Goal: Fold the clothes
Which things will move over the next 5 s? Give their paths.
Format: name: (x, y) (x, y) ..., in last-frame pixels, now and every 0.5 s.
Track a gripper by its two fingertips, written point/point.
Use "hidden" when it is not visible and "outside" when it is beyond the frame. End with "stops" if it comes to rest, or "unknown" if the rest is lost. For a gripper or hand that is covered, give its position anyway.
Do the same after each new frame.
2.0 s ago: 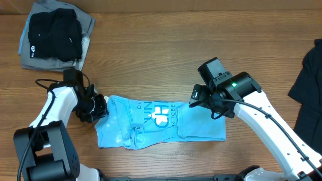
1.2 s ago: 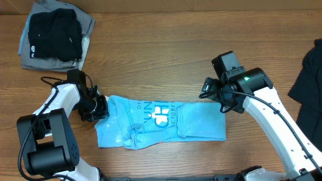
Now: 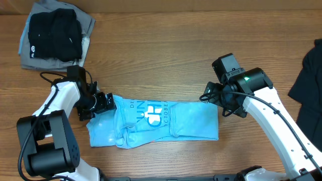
light blue printed T-shirt: (151, 122) (149, 123) (149, 123) (150, 123) (151, 122) (154, 119) (158, 116) (169, 117) (179, 118) (182, 118) (186, 119)
robot's left gripper: (94, 117)/(115, 109) (90, 114)/(111, 107) (88, 114)/(110, 108) (97, 113)/(109, 110) (110, 115)/(110, 115) (107, 102)/(107, 102) (132, 93)/(132, 93) (164, 96)/(164, 96) (184, 97)/(184, 97) (188, 96)/(188, 96) (199, 103)/(199, 103)
robot's right gripper: (208, 100)/(234, 109) (208, 100)/(234, 109) (208, 100)/(233, 109) (208, 100)/(233, 109) (208, 100)/(233, 109) (205, 95)/(230, 105) (201, 105)/(224, 114) (200, 117)/(222, 126) (197, 118)/(218, 127) (208, 112)/(229, 123) (219, 103)/(238, 117)

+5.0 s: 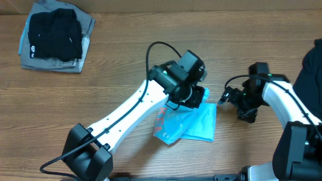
light blue printed T-shirt: (186, 119) (186, 121) (187, 121) (187, 121) (187, 121) (187, 121) (187, 121) (186, 122) (188, 124) (190, 127) (191, 127)
robot's left gripper: (199, 103)/(199, 103) (203, 110)/(206, 111) (203, 101)/(206, 102) (158, 90)/(171, 88) (129, 94)/(154, 94) (103, 88)/(128, 84) stops
robot's right gripper: (219, 103)/(238, 117) (227, 92)/(247, 107) (230, 91)/(249, 107) (222, 96)/(241, 110) (202, 104)/(224, 114) (174, 121)/(199, 122) (173, 125)/(193, 125) (192, 127)/(200, 127) (203, 134)/(214, 135) (206, 138)/(231, 139) (204, 130)/(230, 132)

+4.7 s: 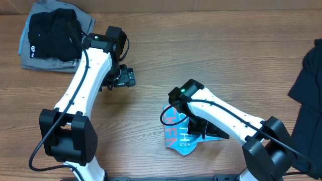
light blue printed T-shirt: (191, 127) (190, 127) (190, 128) (190, 128) (190, 128) (193, 129) (196, 131) stops
robot's right gripper: (204, 134)/(229, 137) (199, 120)/(226, 124) (180, 123)/(205, 119) (188, 128)/(201, 125) (210, 131)/(211, 131) (228, 136)/(229, 136) (213, 139)/(236, 147) (202, 112)/(228, 123) (200, 105)/(226, 112) (210, 107)/(226, 113) (210, 109)/(219, 113)

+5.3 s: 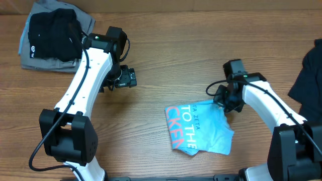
robot's left gripper: (104, 91)/(130, 87) (104, 91)/(130, 87) (109, 92)/(134, 87) (144, 96)/(169, 97) (164, 109)/(188, 115) (171, 125)/(195, 134) (176, 128)/(188, 133) (180, 121)/(184, 122) (181, 125)/(181, 125) (177, 138)/(177, 138) (177, 142)/(177, 142)
robot's right gripper: (222, 105)/(222, 105) (221, 104)/(243, 115) (218, 103)/(231, 109) (207, 120)/(216, 124) (221, 115)/(227, 119) stops

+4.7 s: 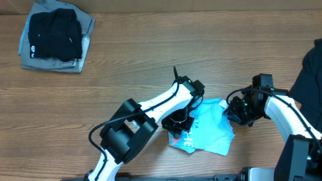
robot's left gripper: (176, 138)/(176, 138) (177, 145)/(178, 145) (172, 143)/(173, 143) (175, 117)/(178, 117) (149, 101)/(174, 102) (146, 112)/(171, 112) (163, 118)/(186, 121) (162, 120)/(185, 122) (161, 124)/(184, 124) (164, 122)/(186, 122) (176, 123)/(178, 123)
robot's right gripper: (223, 114)/(228, 118) (224, 114)/(227, 117) (224, 111)/(228, 114) (218, 102)/(236, 116) (223, 90)/(242, 104) (225, 90)/(244, 104) (228, 92)/(248, 105) stops

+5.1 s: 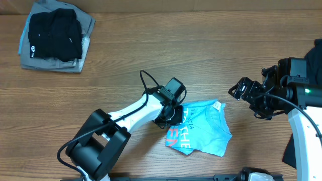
light blue printed T-shirt: (198, 127) (177, 106) (155, 81) (127, 53) (101, 36) (87, 28) (76, 27) (72, 29) (68, 30) (64, 32) (64, 32)
robot's left gripper: (176, 123)/(177, 123) (159, 103)/(160, 103) (137, 67)/(138, 67) (112, 44)/(113, 44) (88, 26)/(89, 26) (68, 23)/(69, 23) (54, 22)/(56, 22) (36, 32)/(37, 32) (28, 35)/(30, 34) (27, 40)/(40, 36) (20, 39)/(44, 29)
robot's right gripper: (229, 92)/(250, 106) (229, 92)/(250, 106) (229, 93)/(250, 107) (229, 96)/(249, 110) (229, 99)/(249, 114) (229, 102)/(250, 118) (229, 104)/(250, 120) (229, 105)/(250, 121) stops

